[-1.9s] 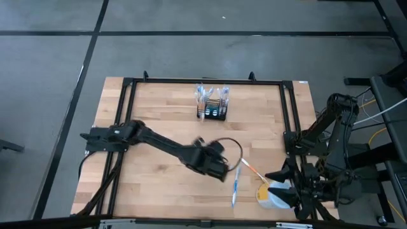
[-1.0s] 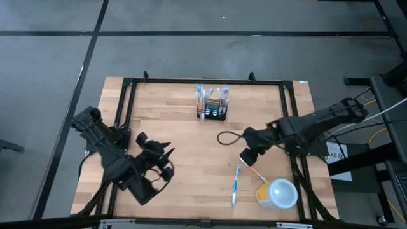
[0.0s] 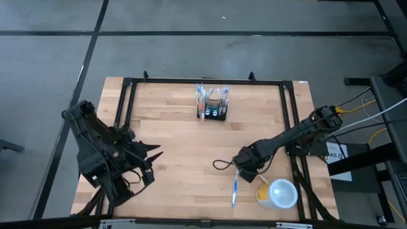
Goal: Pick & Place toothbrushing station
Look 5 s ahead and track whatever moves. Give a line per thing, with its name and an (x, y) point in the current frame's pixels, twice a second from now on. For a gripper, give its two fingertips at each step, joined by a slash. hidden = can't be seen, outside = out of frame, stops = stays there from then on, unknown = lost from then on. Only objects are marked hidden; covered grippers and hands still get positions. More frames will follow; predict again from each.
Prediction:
orange and white toothbrush: (254, 171) (254, 171) (253, 170) (223, 143) (218, 134) (218, 134) (218, 134) (218, 134) (218, 134) (217, 137) (214, 152)
robot's left gripper: (161, 146)/(163, 152) (158, 144)/(160, 149) (156, 147)/(159, 152) (152, 155)/(155, 159) (151, 153)/(156, 156) (163, 155)/(166, 161) (163, 157)/(166, 163) (159, 163)/(162, 169) (159, 164)/(162, 170) (158, 162)/(161, 168) (158, 160)/(161, 167)
robot's right gripper: (253, 172)/(258, 165) (251, 172)/(256, 167) (250, 166)/(250, 166) (224, 143)/(224, 143) (219, 144)/(219, 144) (233, 145)/(234, 144) (227, 142)/(231, 139) (224, 144)/(228, 140) (219, 142)/(223, 139) (218, 142)/(221, 139) (221, 157)/(221, 157)

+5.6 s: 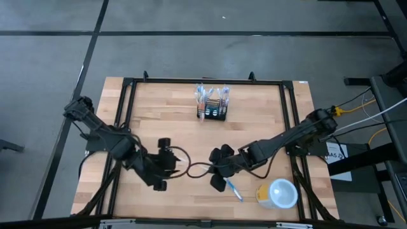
orange and white toothbrush: (211, 171) (203, 173) (197, 170) (190, 168) (189, 167) (189, 167) (189, 165) (190, 151) (191, 138) (193, 125) (198, 112)
robot's left gripper: (179, 160)/(179, 169) (185, 160)/(184, 169) (185, 160)/(184, 169) (185, 160)/(184, 169) (186, 158)/(186, 166) (186, 160)/(185, 166) (185, 162)/(185, 166) (186, 160)/(186, 161) (187, 154)/(187, 155) (192, 119)/(193, 119) (189, 97)/(189, 97)
robot's right gripper: (208, 171)/(209, 170) (203, 174)/(203, 174) (196, 169)/(196, 169) (192, 166)/(192, 166) (190, 164)/(190, 164) (193, 163)/(193, 163) (193, 164)/(193, 164) (192, 163)/(192, 163) (198, 161)/(198, 161) (218, 164)/(218, 164) (240, 184)/(240, 184)

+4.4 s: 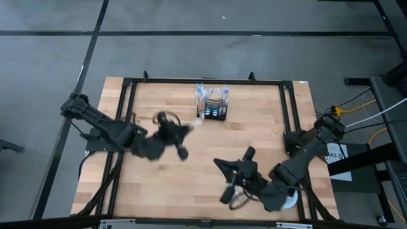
orange and white toothbrush: (192, 127) (197, 115) (202, 102) (204, 95) (203, 95) (202, 97) (201, 99) stops
robot's left gripper: (194, 130)/(194, 131) (187, 101)/(188, 102) (204, 89)/(205, 89) (206, 92)/(206, 93) (204, 90)/(204, 91) (202, 94)/(203, 95) (202, 98)/(202, 99) (198, 103)/(201, 105) (198, 102)/(201, 104) (194, 98)/(197, 99) (199, 92)/(202, 95)
robot's right gripper: (214, 160)/(214, 160) (237, 182)/(237, 182) (244, 182)/(244, 182) (246, 181)/(246, 181) (245, 180)/(245, 180) (244, 179)/(244, 179) (243, 177)/(243, 177) (242, 176)/(242, 176) (242, 175)/(242, 175) stops

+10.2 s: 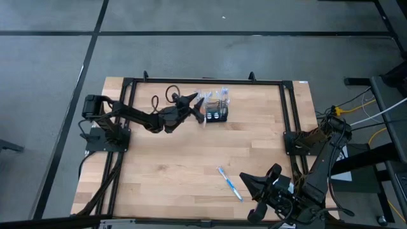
blue and white toothbrush: (230, 184) (230, 184) (230, 184) (230, 184) (227, 176) (214, 138) (201, 115) (197, 131) (196, 137) (195, 135) (193, 127)
robot's left gripper: (198, 93)/(204, 98) (190, 101)/(195, 107) (167, 128)/(170, 134) (154, 128)/(157, 134) (147, 123)/(150, 129) (148, 124)/(150, 129) (153, 130)/(155, 135) (171, 123)/(174, 129) (186, 122)/(189, 129) (190, 123)/(192, 127) (192, 118)/(192, 118)
robot's right gripper: (240, 173)/(240, 173) (237, 177)/(237, 177) (225, 171)/(227, 169) (225, 179)/(229, 175) (221, 174)/(222, 173) (218, 129)/(218, 129) (198, 104)/(198, 104) (194, 123)/(194, 123) (192, 132)/(192, 132) stops

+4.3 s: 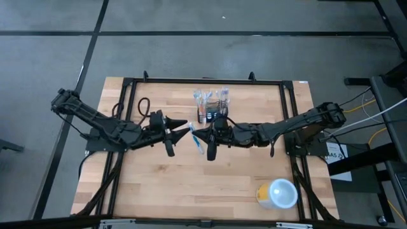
blue and white toothbrush: (196, 138) (194, 130) (191, 123) (190, 114) (194, 103) (198, 92) (201, 92) (202, 99) (202, 101) stops
robot's left gripper: (187, 122)/(190, 128) (192, 122)/(192, 122) (191, 113)/(191, 113) (185, 99)/(185, 99) (193, 74)/(193, 74) (198, 69)/(198, 69) (198, 80)/(199, 81) (202, 88)/(202, 88) (201, 91)/(202, 91) (199, 89)/(202, 92) (190, 76)/(195, 81)
robot's right gripper: (193, 132)/(193, 132) (192, 131)/(192, 131) (193, 129)/(194, 125) (204, 114)/(207, 108) (212, 127)/(216, 121) (223, 135)/(227, 130) (225, 135)/(229, 130) (226, 134)/(230, 129) (230, 136)/(235, 131) (231, 141)/(235, 136) (235, 145)/(238, 138)

